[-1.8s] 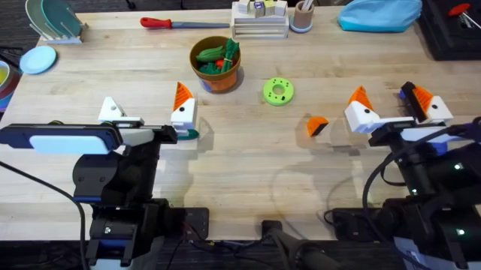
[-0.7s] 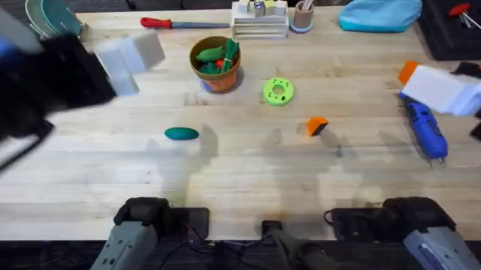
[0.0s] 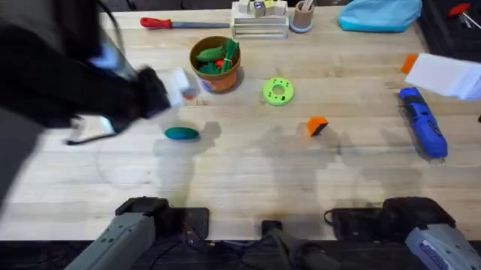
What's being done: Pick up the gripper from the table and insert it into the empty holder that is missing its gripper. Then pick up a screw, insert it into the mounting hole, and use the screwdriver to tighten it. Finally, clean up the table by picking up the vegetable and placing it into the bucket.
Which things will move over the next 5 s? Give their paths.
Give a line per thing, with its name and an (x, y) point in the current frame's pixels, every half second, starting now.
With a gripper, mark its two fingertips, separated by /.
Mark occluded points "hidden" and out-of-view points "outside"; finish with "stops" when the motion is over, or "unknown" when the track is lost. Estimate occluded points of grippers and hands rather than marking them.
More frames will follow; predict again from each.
left gripper: (174, 100)/(192, 92) (193, 95)/(213, 86) (215, 81)/(242, 66) (242, 43)/(289, 6) (229, 42)/(281, 20) (183, 37)/(272, 88) (188, 77)/(262, 117) (196, 94)/(261, 129) (200, 100)/(261, 133) stops

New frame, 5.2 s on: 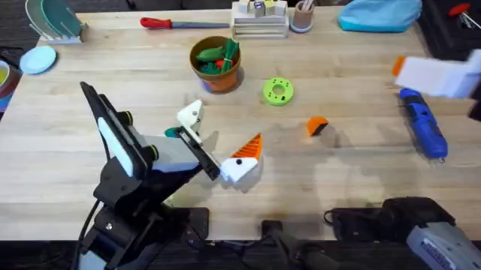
orange gripper finger with black pad: (317, 126) (317, 126) (317, 126) (317, 126) (317, 126) (317, 126) (317, 126) (316, 125) (322, 118) (304, 103) (262, 112)
left gripper: (200, 100)/(261, 133) (204, 101)/(264, 137) (210, 104)/(267, 144) (214, 106)/(269, 150) stops
right gripper: (396, 62)/(434, 70) (347, 98)/(377, 94) (321, 117)/(354, 109) (299, 131)/(335, 121) (298, 131)/(334, 119) (304, 131)/(335, 120) (306, 132)/(330, 123) (307, 128)/(320, 125) (316, 119)/(324, 118) (298, 100)/(301, 106) (262, 109)/(266, 114)

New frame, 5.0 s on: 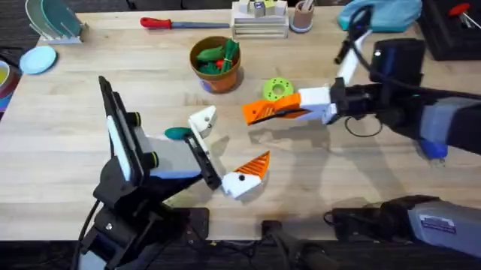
orange gripper finger with black pad: (262, 112) (251, 114) (239, 117) (227, 120) (223, 120) (219, 120) (216, 117) (216, 118) (220, 120) stops
left gripper: (214, 106)/(269, 151) (214, 106)/(269, 150) (214, 105)/(269, 150) (213, 104)/(269, 150) (213, 106)/(269, 149) (218, 107)/(268, 146) (229, 107)/(264, 139) (236, 110)/(265, 140) (240, 114)/(268, 147) stops
right gripper: (262, 109)/(266, 114) (253, 109)/(256, 115) (243, 110)/(247, 117) (233, 110)/(237, 119) (226, 111)/(231, 119) (219, 110)/(225, 119) (214, 107)/(219, 116) (211, 105)/(219, 118) (213, 105)/(225, 121) (224, 91)/(238, 108) (240, 66)/(256, 85)

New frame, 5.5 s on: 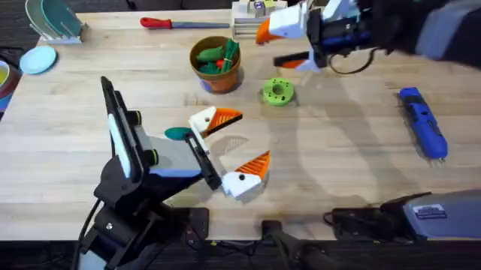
right gripper: (256, 41)/(274, 62) (284, 62)/(301, 66) (272, 81)/(289, 79) (272, 93)/(286, 87) (270, 102)/(282, 92) (270, 104)/(280, 93) (270, 104)/(279, 93) (270, 102)/(276, 94) (270, 100)/(274, 95) (271, 94)/(274, 91) (263, 81)/(267, 78)

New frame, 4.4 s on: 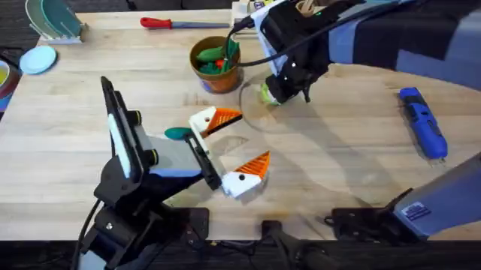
right gripper: (270, 98)/(274, 94) (274, 78)/(278, 75) (217, 94)/(222, 91) (213, 103)/(217, 100) (209, 112)/(213, 109) (204, 121)/(209, 118) (205, 121)/(210, 118) (206, 121)/(210, 118) (205, 122)/(211, 117) (202, 123)/(218, 112) (213, 113)/(242, 95)

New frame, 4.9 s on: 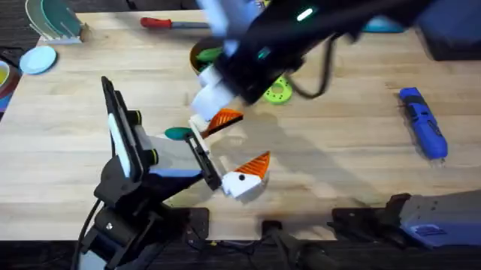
orange gripper finger with black pad: (221, 121) (221, 121) (222, 121) (222, 121) (230, 131) (235, 138) stops
small black screw: hidden hidden (208, 119) (208, 119) (214, 131) (219, 139) stops
left gripper: (243, 116)/(270, 151) (243, 117)/(270, 151) (243, 117)/(270, 151) (243, 117)/(270, 151) (251, 126)/(262, 141) (256, 132)/(257, 134) (256, 132)/(257, 134) (255, 130)/(256, 132) stops
right gripper: (201, 111)/(229, 94) (260, 120)/(291, 101) (318, 128)/(354, 109) (324, 156)/(343, 116) (316, 174)/(322, 118) (314, 143)/(331, 100) (356, 95)/(381, 78) (394, 96)/(422, 89) (394, 114)/(427, 104) (388, 117)/(423, 106) (392, 113)/(420, 105)

